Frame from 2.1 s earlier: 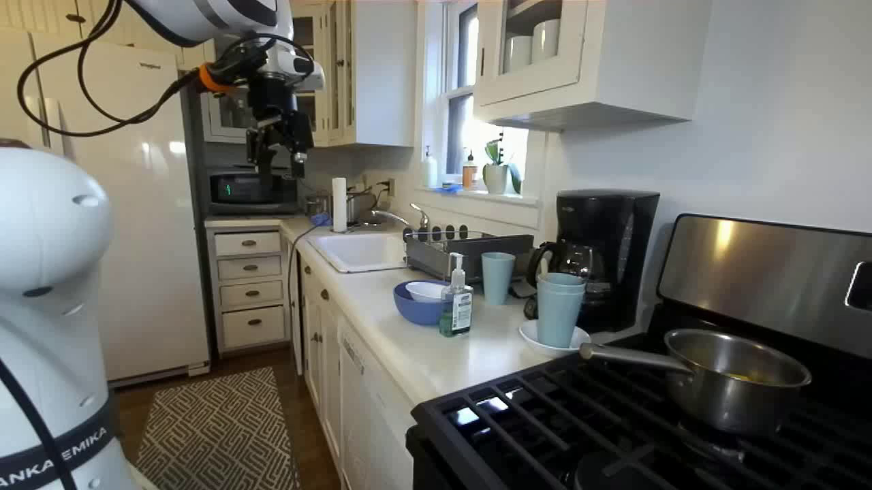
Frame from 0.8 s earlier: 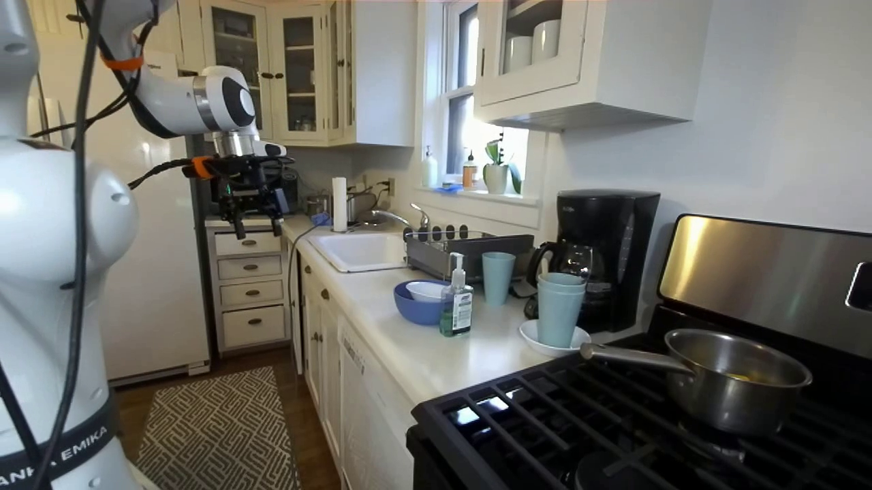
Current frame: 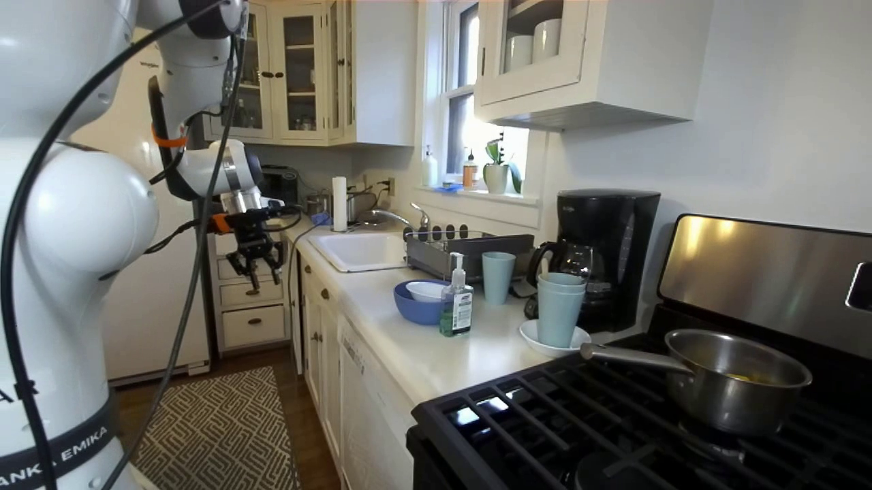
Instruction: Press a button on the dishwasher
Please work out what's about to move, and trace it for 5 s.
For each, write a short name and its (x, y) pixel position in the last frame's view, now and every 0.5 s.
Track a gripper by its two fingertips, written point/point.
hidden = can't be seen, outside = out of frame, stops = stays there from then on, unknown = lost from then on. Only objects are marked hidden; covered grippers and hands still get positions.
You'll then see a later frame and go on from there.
gripper: (279, 282)/(259, 287) (277, 298)/(276, 299) (274, 298)/(273, 299) (280, 310)/(280, 310) (290, 335)/(290, 335) (308, 336)/(307, 336) (317, 337)/(317, 337) (326, 335)/(326, 335) (327, 335)/(327, 335) (330, 340)/(330, 340) (334, 340)/(334, 340)

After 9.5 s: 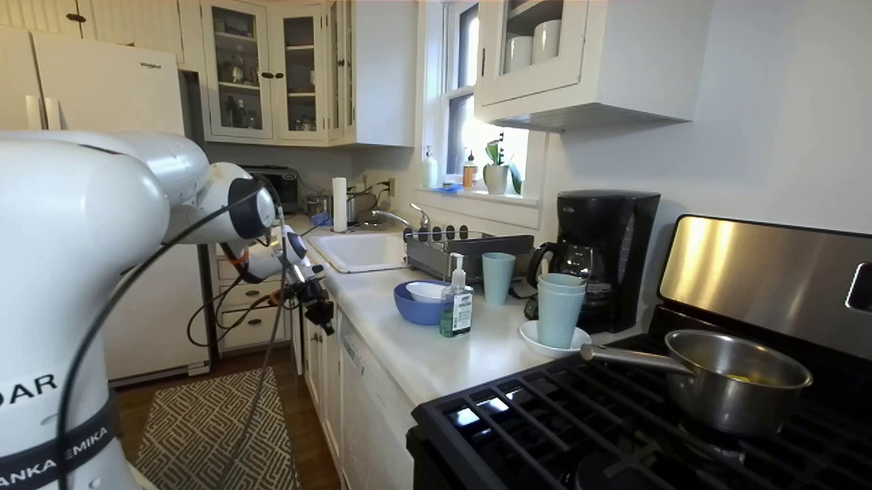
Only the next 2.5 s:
gripper: (333, 331)/(332, 331) (309, 323)/(309, 323) (302, 308)/(302, 308) (317, 290)/(316, 290) (331, 270)/(331, 269) (328, 245)/(323, 244)

